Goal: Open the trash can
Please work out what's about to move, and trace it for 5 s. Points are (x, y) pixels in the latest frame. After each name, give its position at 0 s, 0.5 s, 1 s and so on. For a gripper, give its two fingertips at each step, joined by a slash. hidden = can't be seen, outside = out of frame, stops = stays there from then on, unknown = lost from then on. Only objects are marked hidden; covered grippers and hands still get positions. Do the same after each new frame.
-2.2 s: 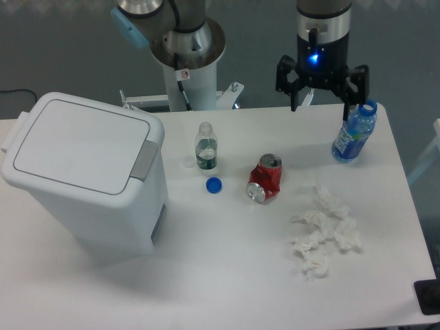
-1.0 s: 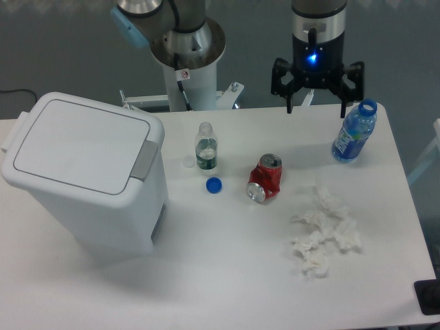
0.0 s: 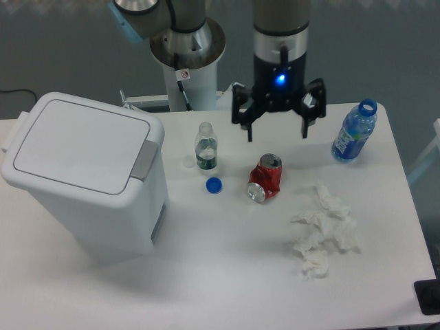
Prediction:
gripper: (301, 135)/(251, 139) (263, 167)/(211, 165) (239, 172)/(187, 172) (217, 173)/(165, 171) (216, 170)/(165, 168) (217, 170)/(166, 168) (218, 170)/(167, 168) (225, 170)/(174, 168) (222, 171)/(171, 168) stops

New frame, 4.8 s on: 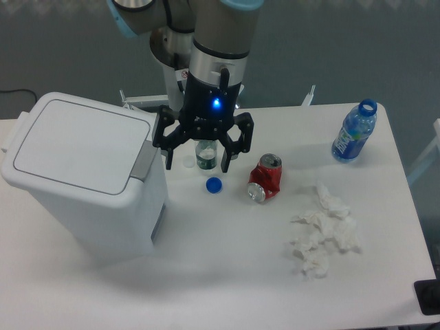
gripper: (223, 169)/(171, 167) (221, 169)/(170, 167) (213, 165)/(163, 162) (208, 164)/(159, 161) (204, 164)/(154, 160) (204, 164)/(154, 160) stops

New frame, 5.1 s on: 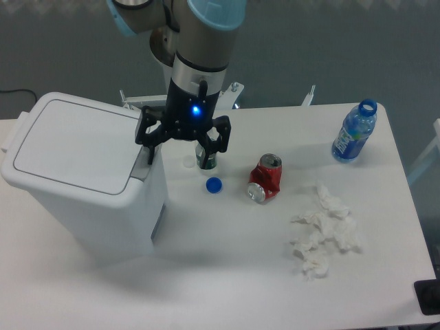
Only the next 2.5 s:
white trash can lid: (82, 146) (82, 146) (70, 137) (47, 120) (27, 105) (26, 105)
gripper: (201, 166)/(152, 161) (201, 166)/(152, 161) (201, 166)/(152, 162) (202, 166)/(153, 162) (205, 165)/(156, 161) (264, 151)/(211, 149)

